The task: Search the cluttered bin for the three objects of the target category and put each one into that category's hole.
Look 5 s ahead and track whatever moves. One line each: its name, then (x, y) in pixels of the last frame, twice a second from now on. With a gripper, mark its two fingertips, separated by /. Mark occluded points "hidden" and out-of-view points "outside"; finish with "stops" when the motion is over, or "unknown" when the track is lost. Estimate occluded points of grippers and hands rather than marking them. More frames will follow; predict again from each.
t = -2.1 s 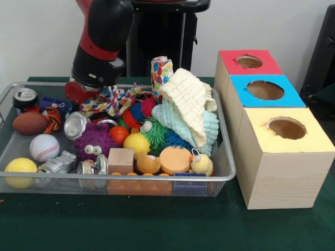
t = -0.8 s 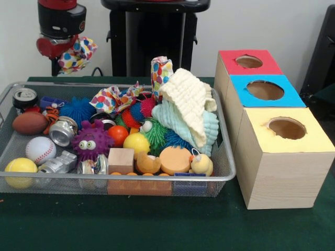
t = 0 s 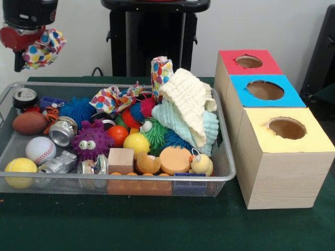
crumpled polka-dot paper: (43, 49) (32, 45) (46, 55) (74, 76) (112, 91) (129, 122) stops
robot gripper: (18, 71)/(33, 63) (7, 71)/(22, 62) (20, 83)/(36, 73) (48, 104)/(63, 93) (81, 114)/(96, 102) (70, 104)/(89, 92) (28, 74)/(51, 65) (11, 63)/(35, 57) (39, 81)/(61, 75) (68, 84)/(86, 75) (68, 78)/(85, 69)

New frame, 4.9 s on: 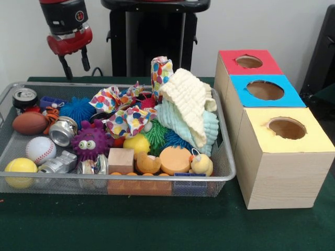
robot gripper: (70, 79)/(87, 71) (60, 72)/(76, 62) (31, 72)/(49, 62) (9, 74)/(23, 64) (0, 76)/(11, 66) outside outside outside outside (0, 123)/(3, 112) outside

